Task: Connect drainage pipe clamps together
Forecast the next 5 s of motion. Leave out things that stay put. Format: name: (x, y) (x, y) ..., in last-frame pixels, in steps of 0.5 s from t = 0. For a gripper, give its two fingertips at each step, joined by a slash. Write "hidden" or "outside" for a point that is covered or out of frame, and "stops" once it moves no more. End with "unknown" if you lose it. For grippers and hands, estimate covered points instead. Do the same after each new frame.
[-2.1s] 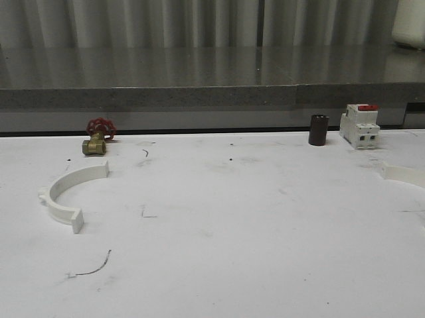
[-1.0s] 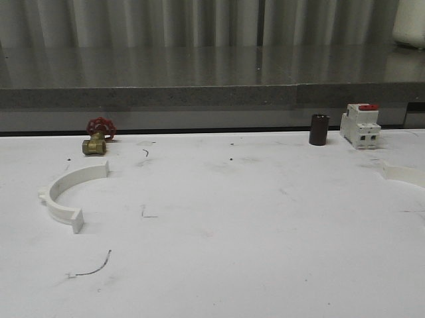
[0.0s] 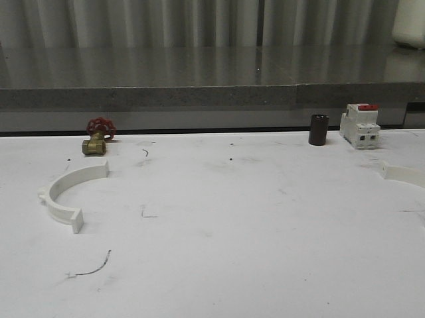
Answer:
white half-ring pipe clamp: (71, 195) (71, 195) (71, 195) (71, 195) (71, 195) (72, 195) (77, 196) (81, 196) (98, 188) (158, 164) (189, 168)
robot's left gripper: outside outside outside outside/(41, 146) (25, 183)/(66, 185) (36, 202)/(76, 202) (51, 199)/(70, 199) (58, 195)/(71, 195) (65, 187)/(78, 188) (136, 151)/(149, 151) (181, 179)/(195, 179)

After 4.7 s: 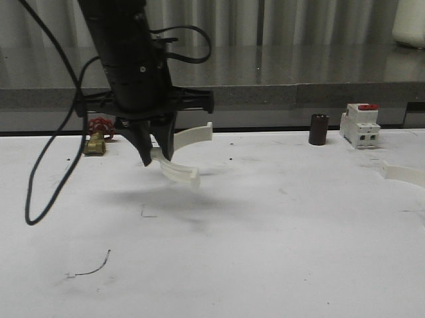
white half-ring pipe clamp: (181, 155) (194, 176) (205, 194) (205, 198) stops
robot's left gripper: (155, 158)/(169, 159) (182, 188)/(195, 188) (177, 198)/(191, 199) (175, 197)/(198, 197) (171, 152)/(194, 155) (104, 27)/(130, 31) outside/(11, 19) outside stops

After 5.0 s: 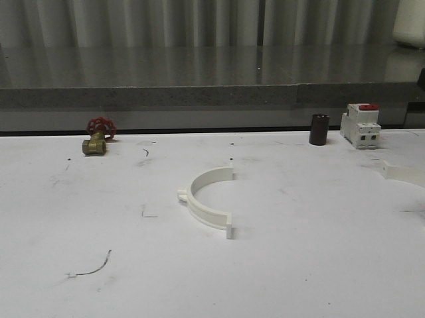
white half-ring pipe clamp: (420, 190) (420, 190) (420, 190) (419, 190) (416, 191) (416, 191) (413, 184) (348, 145) (290, 127) (271, 150) (267, 169)
robot's right gripper: outside outside outside outside outside outside outside (373, 146)/(392, 150) (304, 130)/(324, 133) (283, 151)/(302, 153) (281, 179)/(300, 180)

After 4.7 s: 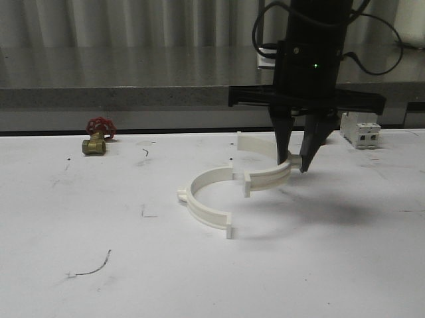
white half-ring pipe clamp: (269, 164) (266, 173) (264, 181) (262, 189) (259, 190) (259, 190) (261, 189) (261, 190) (260, 193) (259, 196) (259, 197)
robot's right gripper: (282, 165)/(301, 166) (278, 188)/(297, 189) (276, 189)/(294, 191) (275, 190)/(293, 192) (270, 190)/(288, 192) (272, 192)/(290, 194) (277, 190)/(295, 192) (274, 189)/(292, 190) (274, 196)/(291, 197) (264, 194)/(288, 197) (270, 150)/(302, 152)

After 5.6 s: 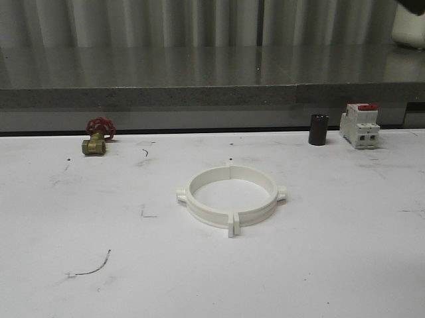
robot's right gripper: (413, 2)/outside outside outside outside outside outside outside outside outside stops

